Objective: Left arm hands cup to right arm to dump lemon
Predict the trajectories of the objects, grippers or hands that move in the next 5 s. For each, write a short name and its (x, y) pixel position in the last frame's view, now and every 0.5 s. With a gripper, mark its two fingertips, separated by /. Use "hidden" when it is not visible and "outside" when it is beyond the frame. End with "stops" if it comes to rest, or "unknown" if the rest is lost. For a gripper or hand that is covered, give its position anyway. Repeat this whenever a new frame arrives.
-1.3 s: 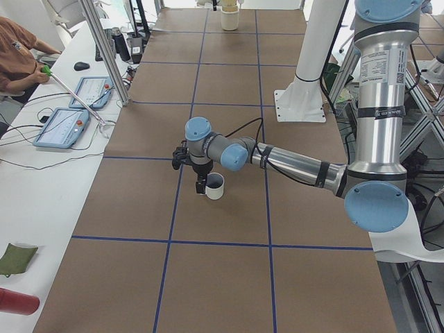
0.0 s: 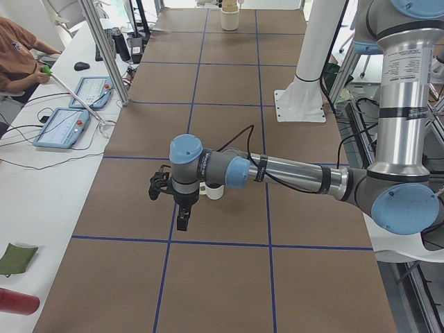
robot's left gripper: (184, 229)/(189, 207) (188, 236)/(192, 213) (189, 237)/(193, 214) (187, 239)/(192, 215) (187, 241)/(193, 217) (189, 243)/(195, 219) (190, 244)/(196, 220) (191, 245)/(196, 221) (192, 248)/(196, 223) (192, 250)/(195, 226) (192, 252)/(195, 227)

